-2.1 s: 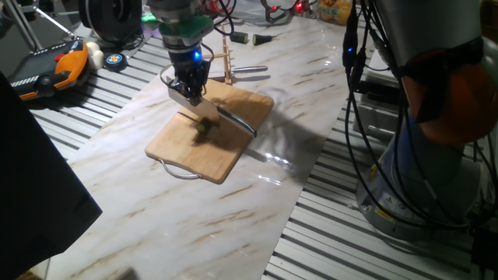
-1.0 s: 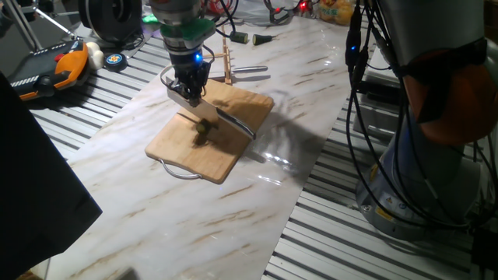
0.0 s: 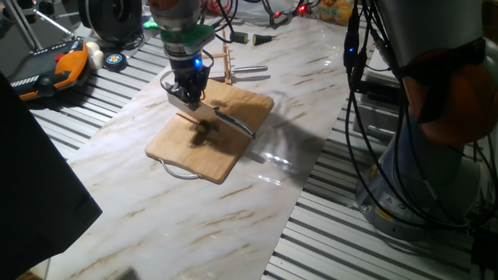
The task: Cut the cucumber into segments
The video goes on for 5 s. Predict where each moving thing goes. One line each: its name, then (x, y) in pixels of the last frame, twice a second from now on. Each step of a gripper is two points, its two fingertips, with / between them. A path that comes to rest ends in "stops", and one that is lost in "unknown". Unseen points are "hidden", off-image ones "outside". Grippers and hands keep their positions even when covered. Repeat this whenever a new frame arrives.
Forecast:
steel cleaver: (208, 114) (209, 116) (210, 118) (212, 121) (213, 122) (215, 123) (215, 124) (216, 124) (216, 124) (216, 123) (220, 119)
gripper: (195, 109)/(196, 109) (195, 108)/(196, 108) (197, 110)/(198, 109) (200, 114)/(201, 113) (202, 117)/(203, 116) (203, 118)/(204, 118) (203, 119)/(204, 119) (203, 121)/(204, 120) (203, 121)/(204, 120) (203, 118)/(204, 117) (208, 112)/(209, 111)

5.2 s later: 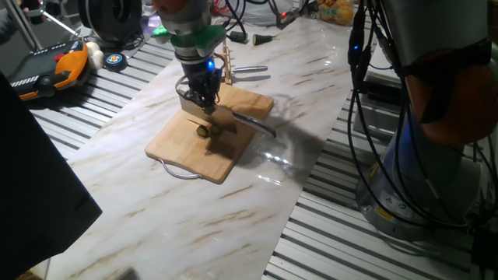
steel cleaver: (222, 117) (223, 116) (224, 113) (225, 111) (226, 109) (227, 108) (227, 108) (227, 109) (226, 111) stops
gripper: (211, 113)/(212, 112) (212, 111)/(212, 111) (213, 107)/(214, 106) (217, 105)/(217, 104) (217, 106)/(218, 105) (217, 106)/(218, 105) (217, 106)/(218, 105) (219, 109)/(220, 108) (217, 107)/(218, 106) stops

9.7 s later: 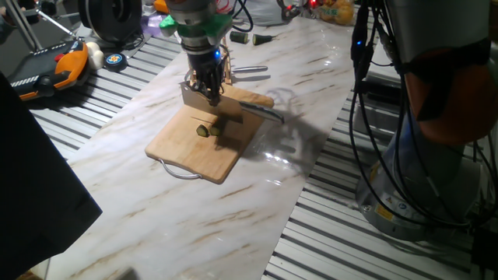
steel cleaver: (226, 107) (226, 109) (227, 113) (227, 114) (227, 115) (227, 116) (228, 116) stops
gripper: (216, 104)/(217, 104) (216, 107)/(216, 106) (217, 112)/(218, 112) (217, 114)/(218, 113) (217, 114)/(218, 113) (217, 115)/(218, 114) (217, 117)/(218, 116) (218, 117)/(219, 116) stops

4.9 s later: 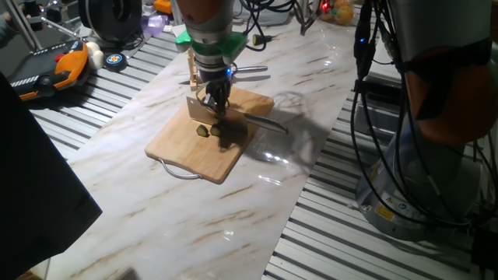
steel cleaver: (231, 117) (230, 116) (230, 114) (229, 113) (229, 112) (230, 107) (232, 106) (231, 109) stops
gripper: (222, 118)/(222, 118) (221, 117)/(222, 116) (221, 115)/(221, 114) (219, 114)/(220, 113) (219, 112)/(219, 111) (220, 106)/(220, 105) (222, 105)/(222, 104) (221, 109)/(222, 108) stops

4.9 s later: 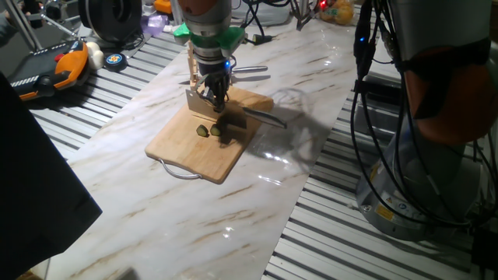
steel cleaver: (230, 112) (230, 114) (230, 114) (231, 110) (232, 107) (233, 102) (233, 103) (231, 106) (231, 109) stops

